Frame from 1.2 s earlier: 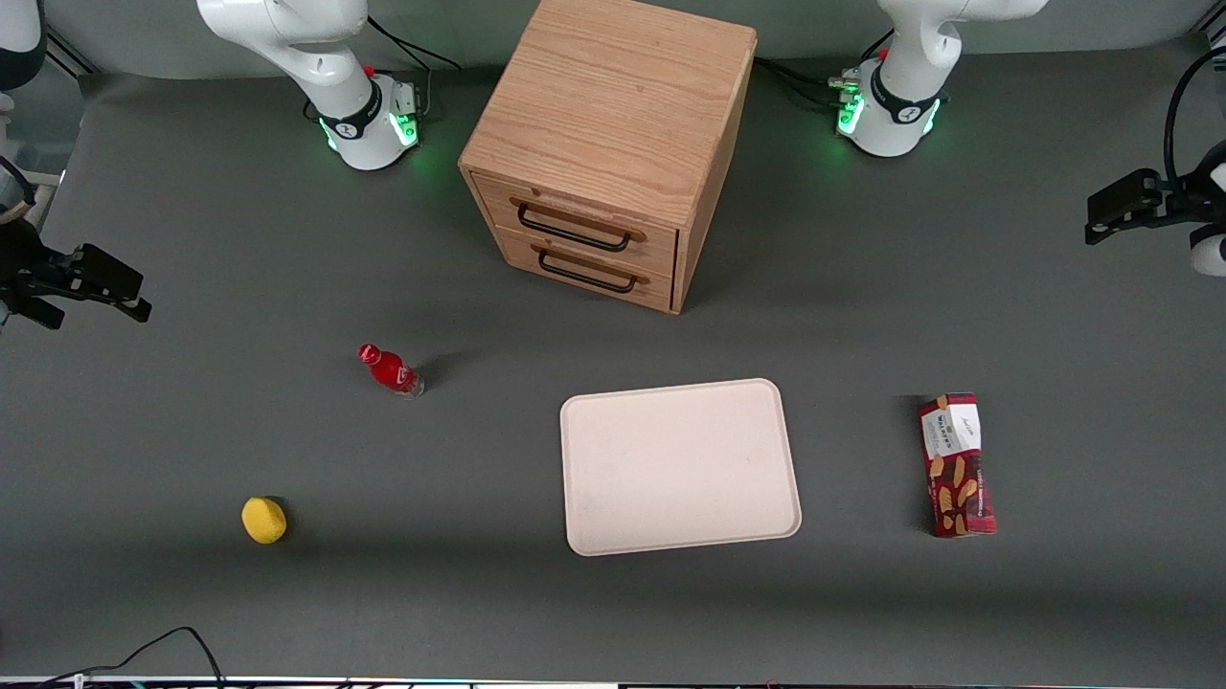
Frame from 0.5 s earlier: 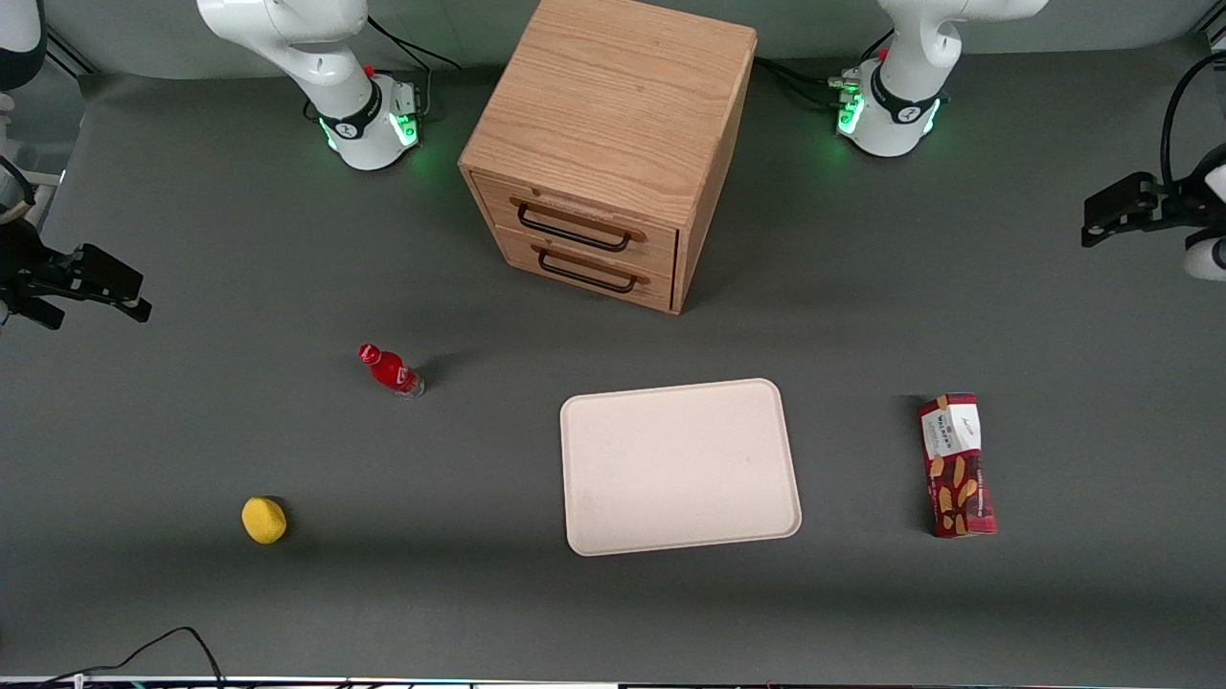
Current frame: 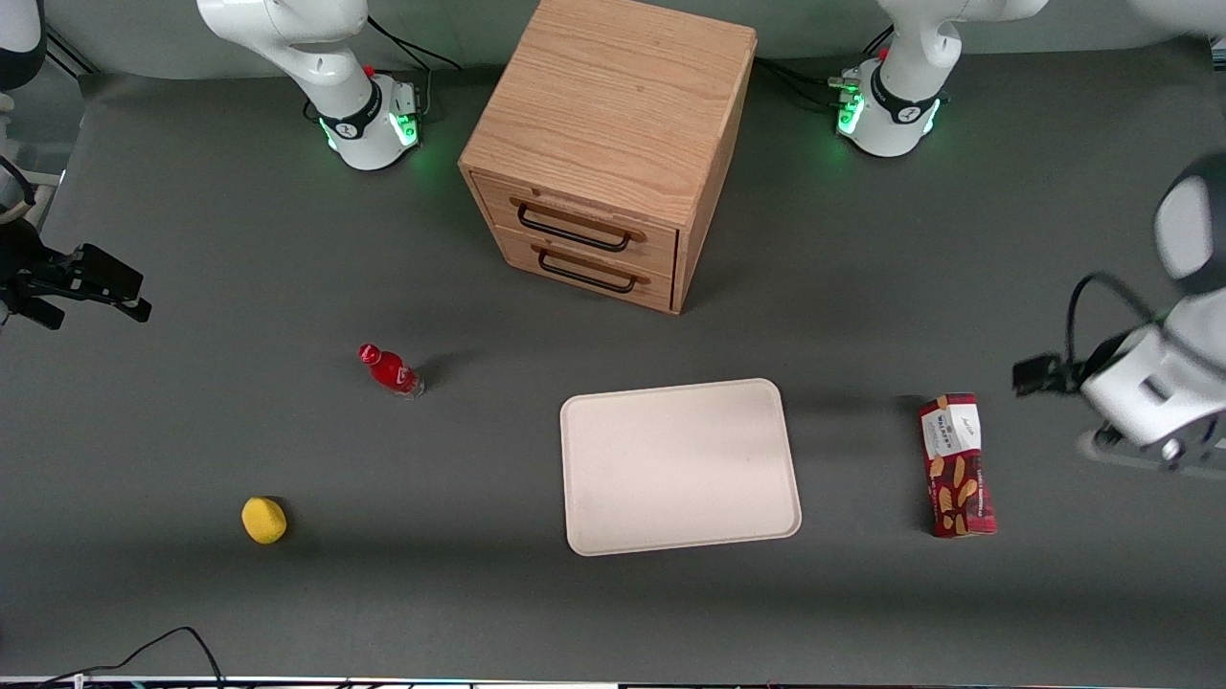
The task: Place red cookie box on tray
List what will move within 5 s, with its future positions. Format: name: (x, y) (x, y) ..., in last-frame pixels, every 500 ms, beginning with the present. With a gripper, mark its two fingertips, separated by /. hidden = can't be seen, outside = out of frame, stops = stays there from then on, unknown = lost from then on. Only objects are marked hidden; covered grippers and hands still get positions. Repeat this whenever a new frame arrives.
red cookie box: (956, 465) (956, 465) (956, 465) (960, 465) (986, 456) (967, 376) (801, 384) (741, 426) (740, 439) stops
gripper: (1022, 389)/(1103, 400) (972, 476)/(1039, 485) (953, 482)/(1012, 490) (960, 485)/(990, 488) (988, 478)/(993, 478) (967, 394)/(973, 394) (798, 400)/(804, 399) (740, 445)/(745, 445) (738, 457)/(743, 457) (737, 458)/(746, 458) (736, 451)/(789, 447)

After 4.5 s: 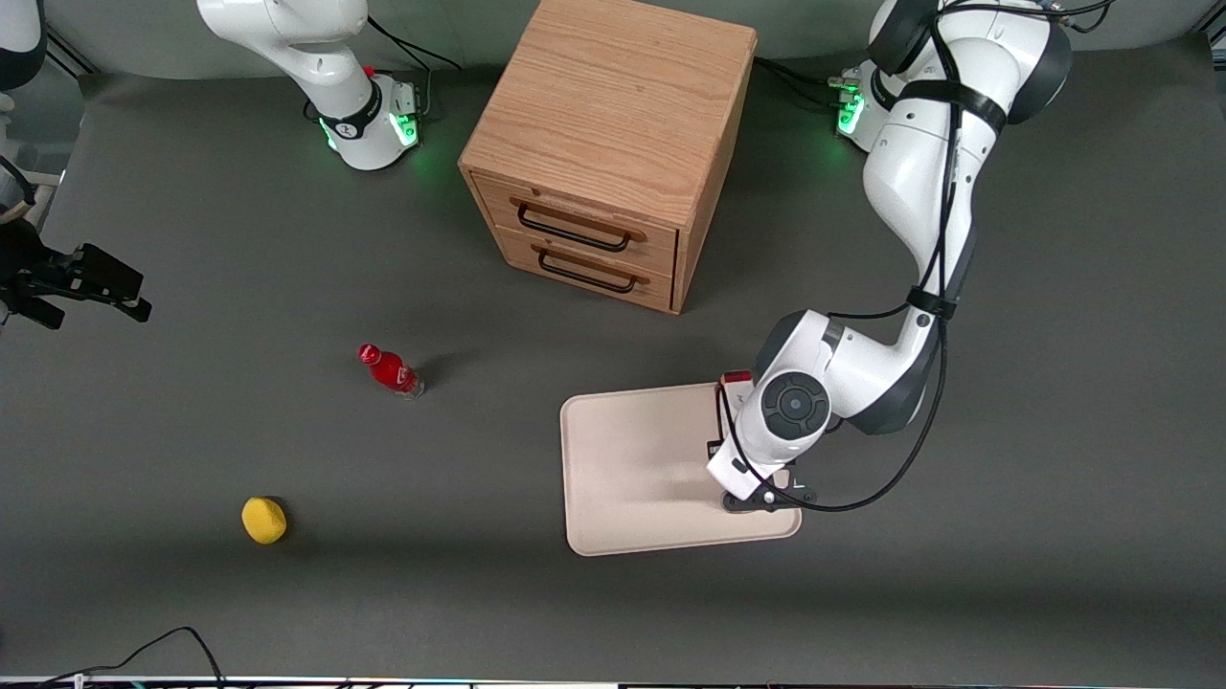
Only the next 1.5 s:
gripper: (737, 458)/(746, 458) (735, 451)/(787, 448) (868, 404)/(944, 400) (996, 346)/(1083, 348)

